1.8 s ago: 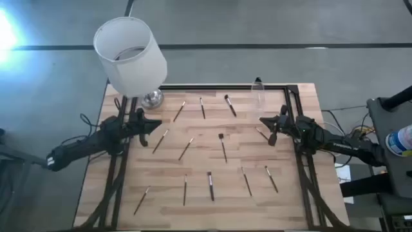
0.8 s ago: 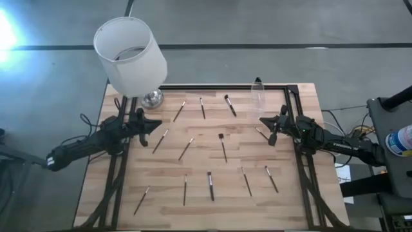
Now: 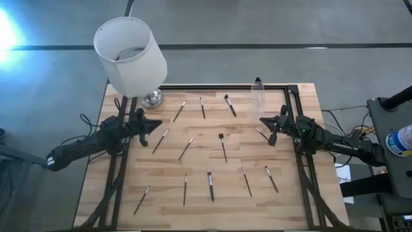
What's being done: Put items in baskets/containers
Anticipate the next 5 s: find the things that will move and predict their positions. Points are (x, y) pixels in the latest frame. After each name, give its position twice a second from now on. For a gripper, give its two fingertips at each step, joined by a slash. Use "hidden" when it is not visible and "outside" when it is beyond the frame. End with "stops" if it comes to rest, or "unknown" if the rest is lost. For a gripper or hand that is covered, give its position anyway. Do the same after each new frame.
thin black makeup brush: (265, 137) (265, 137) (265, 137) (265, 137) (265, 137) (265, 137) (265, 137) (265, 137) (264, 136) (263, 128) (261, 102)
robot's right gripper: (260, 119)/(260, 119) (260, 119)/(260, 119) (260, 118)/(260, 118) (264, 111)/(264, 111) (257, 117)/(257, 117) (258, 125)/(258, 125) (256, 129)/(258, 127) (255, 130)/(257, 128) (256, 130)/(256, 130) (254, 123)/(254, 123) (252, 94)/(252, 94)

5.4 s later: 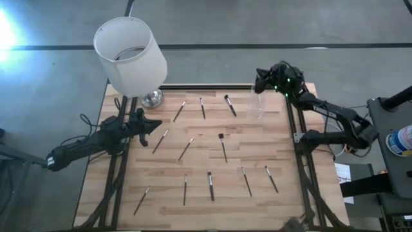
robot's left gripper: (162, 124)/(162, 124) (162, 124)/(162, 124) (162, 124)/(162, 124) (162, 124)/(162, 124) (162, 124)/(162, 124) (162, 124)/(162, 124) (162, 124)/(162, 124) (171, 128)/(171, 128) (186, 130)/(186, 130) (194, 119)/(194, 119) (181, 117)/(183, 117)
robot's right gripper: (257, 70)/(257, 70) (256, 68)/(256, 68) (256, 69)/(256, 69) (256, 76)/(256, 76) (256, 77)/(257, 77) (258, 77)/(258, 77) (258, 84)/(258, 84) (258, 86)/(258, 86) (258, 90)/(258, 90) (258, 94)/(259, 94) (257, 96)/(257, 96)

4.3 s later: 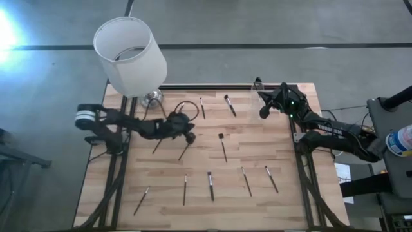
thin black makeup brush: (180, 111) (179, 111) (179, 111) (178, 111) (175, 111) (176, 111) (181, 117) (188, 127) (197, 133) stops
robot's left gripper: (195, 125)/(195, 125) (187, 119)/(187, 119) (180, 117)/(182, 118) (176, 118)/(177, 119) (174, 119)/(176, 120) (173, 120)/(173, 121) (175, 125)/(175, 125) (179, 130)/(179, 130) (190, 133)/(191, 134) (199, 139)/(202, 142) (191, 134)/(194, 138)
robot's right gripper: (258, 93)/(258, 93) (258, 94)/(259, 94) (257, 98)/(257, 97) (256, 98)/(256, 98) (256, 98)/(256, 98) (256, 98)/(256, 98) (256, 99)/(256, 98) (256, 99)/(256, 99) stops

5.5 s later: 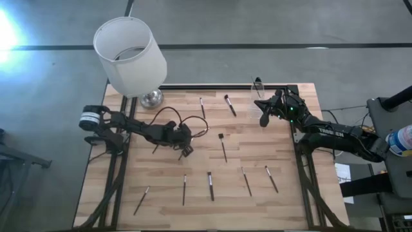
robot's right gripper: (254, 102)/(254, 102) (251, 106)/(251, 106) (238, 120)/(238, 119) (220, 125)/(222, 121) (211, 129)/(213, 124) (209, 126)/(212, 121) (209, 126)/(211, 121) (210, 126)/(212, 121) (213, 127)/(214, 121) (215, 128)/(215, 122) (212, 127)/(211, 125)

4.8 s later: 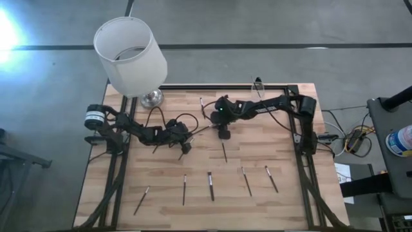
thin black makeup brush: (203, 130) (203, 131) (202, 130) (202, 129) (203, 128) (202, 128) (201, 127) (202, 123) (206, 120) (211, 117) (224, 106)
robot's left gripper: (190, 138)/(190, 138) (191, 138)/(191, 138) (192, 139)/(193, 141) (197, 133)/(198, 136) (195, 132)/(197, 135) (195, 134)/(196, 136) (195, 135)/(195, 135) (197, 127)/(197, 128) (206, 122)/(206, 123) stops
robot's right gripper: (213, 128)/(212, 124) (213, 127)/(212, 126) (213, 125)/(213, 125) (211, 129)/(211, 129) (209, 132)/(209, 132) (208, 133)/(208, 132) (211, 132)/(210, 129) (219, 125)/(219, 123) (219, 119)/(220, 114) (209, 118)/(210, 112) (209, 115)/(209, 115)

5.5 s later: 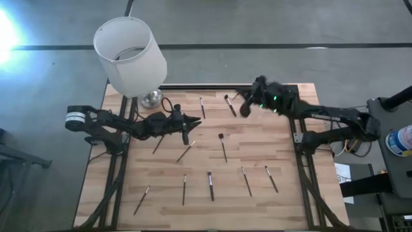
thin black makeup brush: (239, 93) (256, 86) stops
robot's left gripper: (200, 118)/(201, 121) (200, 119)/(200, 119) (200, 120)/(200, 120) (200, 120)/(200, 120) (200, 121)/(200, 121) (199, 123)/(199, 123) (197, 135)/(197, 135) (193, 143)/(195, 145) (193, 141)/(195, 144) stops
robot's right gripper: (237, 89)/(237, 89) (260, 73)/(260, 73) (255, 78)/(255, 78) (255, 82)/(256, 82) (254, 82)/(257, 80) (253, 79)/(254, 79) (247, 99)/(248, 99) (246, 103)/(246, 103) stops

